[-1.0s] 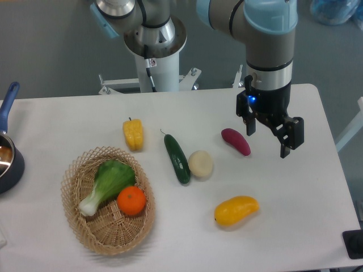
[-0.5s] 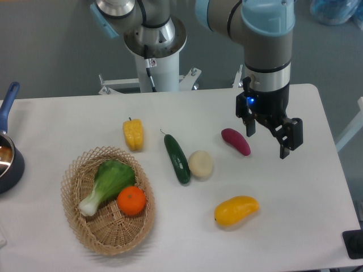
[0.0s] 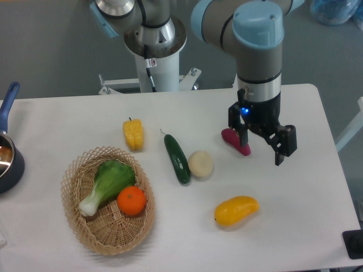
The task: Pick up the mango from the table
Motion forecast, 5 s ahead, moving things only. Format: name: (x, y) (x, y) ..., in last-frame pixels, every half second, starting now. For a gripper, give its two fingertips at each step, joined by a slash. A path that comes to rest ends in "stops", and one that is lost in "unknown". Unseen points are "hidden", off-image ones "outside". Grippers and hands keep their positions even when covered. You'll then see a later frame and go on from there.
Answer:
yellow mango: (236, 210) (236, 210) (236, 210) (236, 210) (236, 210) (236, 210) (236, 210) (237, 213) (235, 216) (214, 211) (216, 209)
gripper: (278, 161)/(246, 144) (259, 191)/(229, 173) (269, 218)/(237, 203) (267, 217)/(243, 194) (254, 214)/(234, 189) (251, 214)/(230, 191) (246, 223)/(224, 200) (239, 218)/(230, 208) (243, 219)/(238, 215) (212, 215)/(205, 210) (220, 211)/(211, 207)

